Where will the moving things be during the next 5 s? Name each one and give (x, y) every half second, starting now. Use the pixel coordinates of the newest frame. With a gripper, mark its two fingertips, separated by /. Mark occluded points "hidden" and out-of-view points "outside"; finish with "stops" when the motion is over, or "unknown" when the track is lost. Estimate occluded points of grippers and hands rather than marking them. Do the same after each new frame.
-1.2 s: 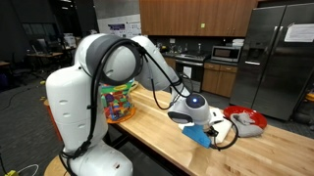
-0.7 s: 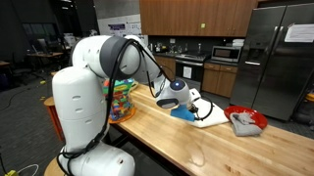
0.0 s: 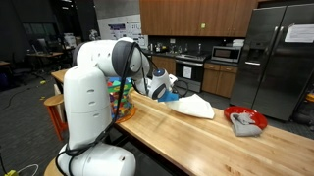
white cloth: (190, 106) (176, 101) (164, 102) (164, 105) (164, 107) (171, 111) (184, 116) (199, 124) (206, 129) (204, 126) (191, 119)
gripper: (173, 98)/(173, 98) (160, 94)/(160, 95) (147, 100)/(147, 100) (144, 113)/(144, 113) (149, 120)/(149, 120) (163, 123)/(162, 123) (176, 129)/(176, 129) (191, 139)/(190, 139) (196, 144)/(196, 144) (189, 139)/(189, 139) (168, 125)/(167, 125)

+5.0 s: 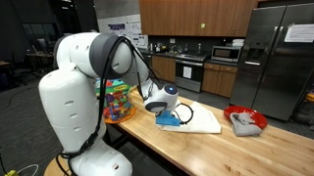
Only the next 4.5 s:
white cloth: (191, 119) (169, 117) (159, 114) (163, 114) (171, 114) (178, 115) (185, 117) (189, 118) stops
gripper: (168, 125)/(167, 125) (147, 113)/(147, 113) (136, 113)/(135, 113) (139, 120)/(139, 120) (149, 122)/(149, 121) (155, 124)/(155, 124) (166, 128)/(166, 128) (172, 131)/(170, 130) stops

